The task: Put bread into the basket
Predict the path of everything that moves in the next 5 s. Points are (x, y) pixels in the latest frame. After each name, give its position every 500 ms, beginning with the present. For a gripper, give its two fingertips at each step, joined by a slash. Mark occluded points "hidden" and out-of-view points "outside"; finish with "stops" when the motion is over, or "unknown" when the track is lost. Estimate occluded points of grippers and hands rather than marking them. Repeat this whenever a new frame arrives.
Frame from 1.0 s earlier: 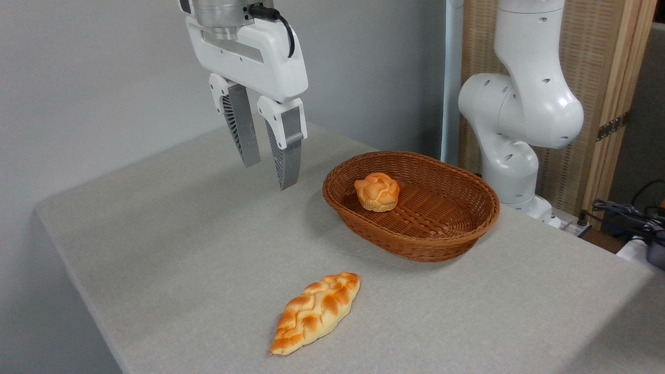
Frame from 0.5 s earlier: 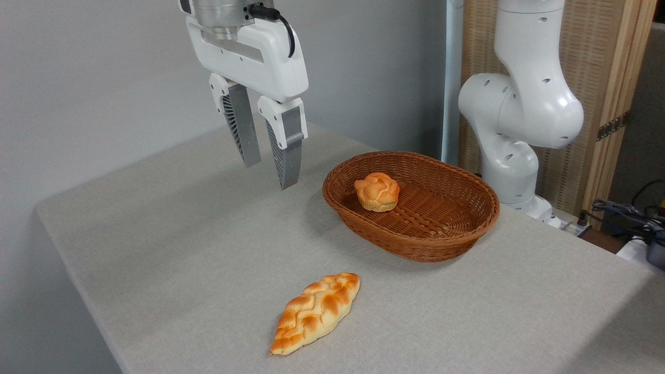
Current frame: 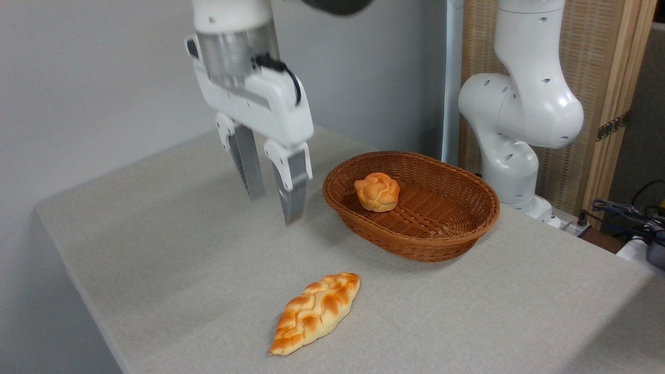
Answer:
long braided bread: (315, 313) (315, 313) (315, 313) (315, 313) (314, 312) (314, 311) (314, 309) (312, 292) (352, 208) (400, 183) (420, 195)
robot gripper: (257, 197)/(293, 221) (277, 261)/(317, 289) (294, 278)/(334, 304) (304, 285)/(344, 312) (304, 293)/(343, 318) (306, 299)/(339, 321) (308, 300)/(335, 319) (312, 285)/(329, 296) (354, 203)/(366, 210) (401, 178)/(414, 185) (412, 176)/(434, 191)

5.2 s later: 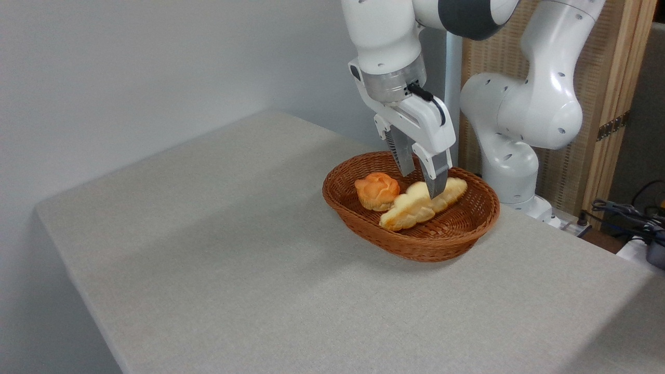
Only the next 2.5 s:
robot gripper: (407, 173)/(436, 195) (350, 175)/(379, 200) (293, 176)/(322, 205) (255, 177)/(286, 207) (247, 179)/(281, 205) (255, 179)/(290, 204)

